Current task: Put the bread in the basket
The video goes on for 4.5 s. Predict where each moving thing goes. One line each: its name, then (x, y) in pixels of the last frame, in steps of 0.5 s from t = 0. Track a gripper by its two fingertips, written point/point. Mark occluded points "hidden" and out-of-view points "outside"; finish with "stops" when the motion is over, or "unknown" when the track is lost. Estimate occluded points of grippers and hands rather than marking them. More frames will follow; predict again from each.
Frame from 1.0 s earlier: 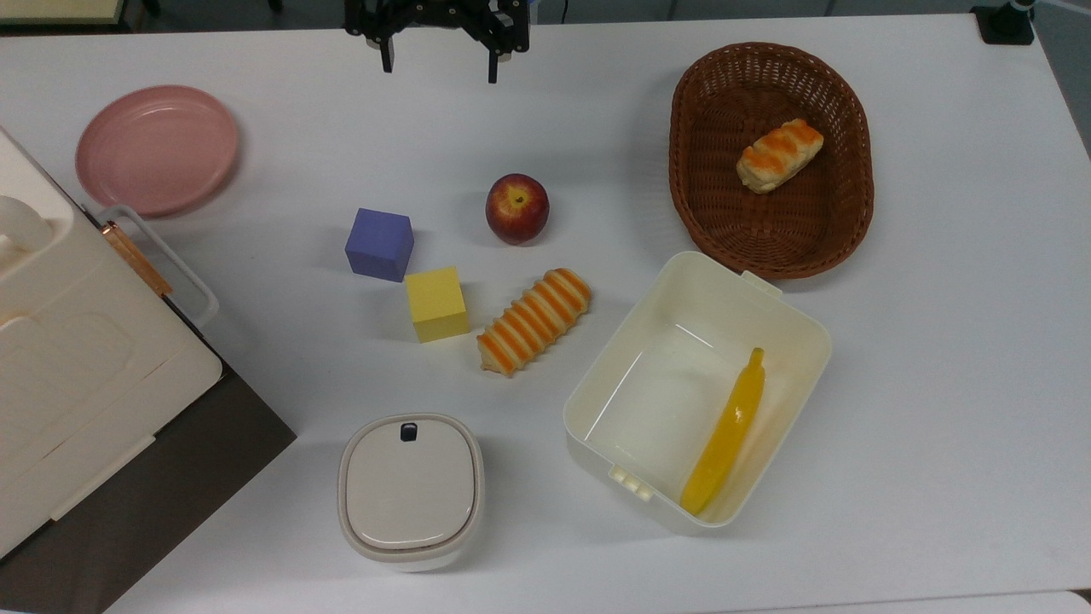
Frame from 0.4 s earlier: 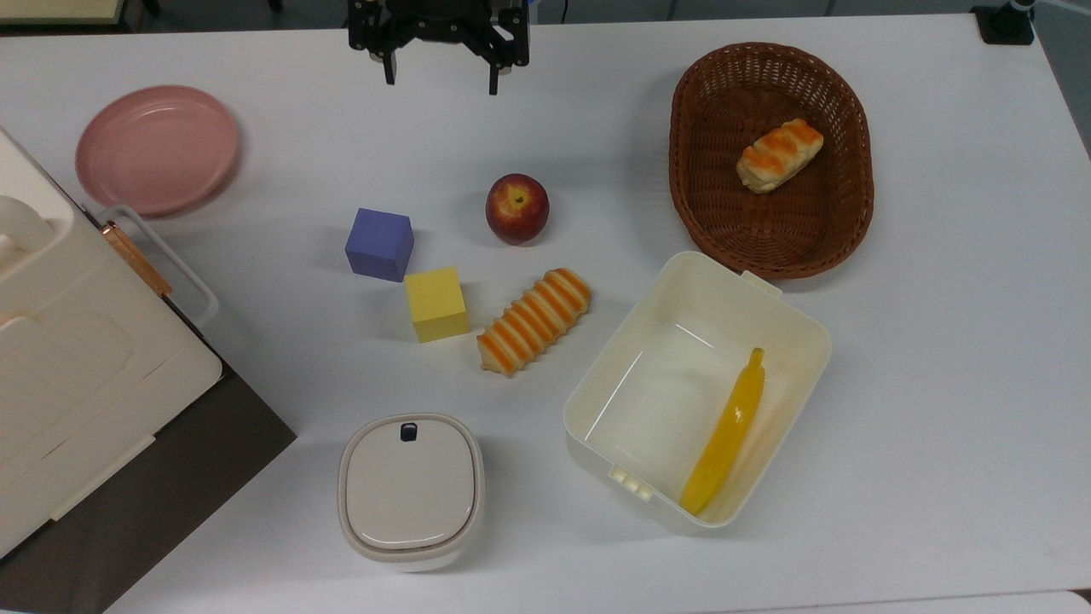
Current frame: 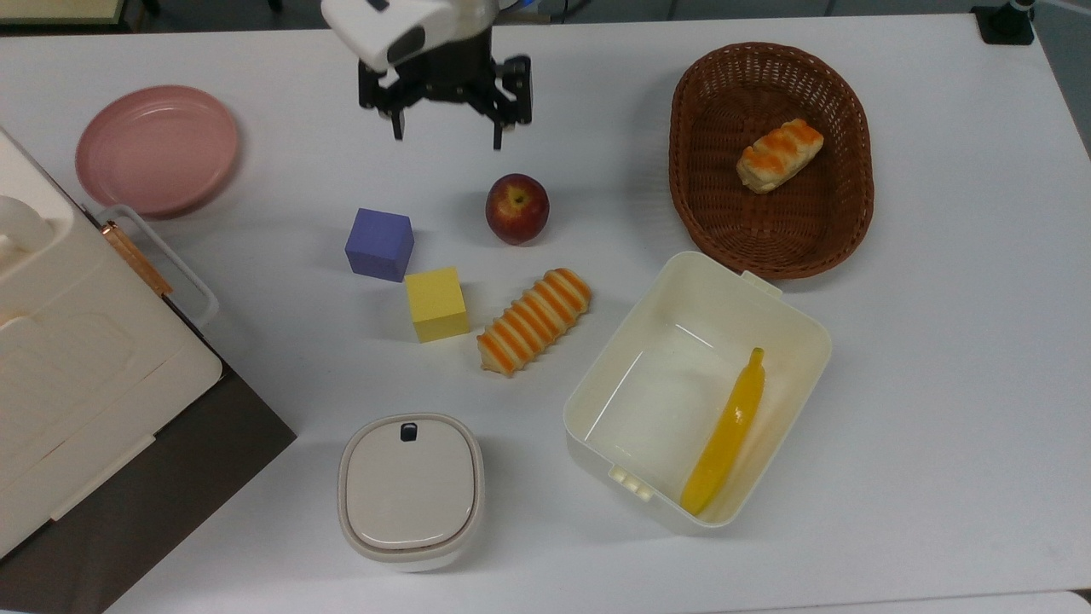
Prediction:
long striped bread roll: (535, 321) (535, 321) (535, 321) (541, 321) (537, 320) (534, 295) (575, 223) (706, 175) (723, 174) (718, 177)
gripper: (403, 131)/(493, 140) (444, 212)/(524, 230) (493, 260)/(564, 280) (514, 290)/(583, 309) (538, 304)/(573, 313) (526, 271)/(558, 279) (568, 199)/(603, 203) (694, 155)/(731, 153) (742, 107)/(815, 103) (637, 129)/(721, 130)

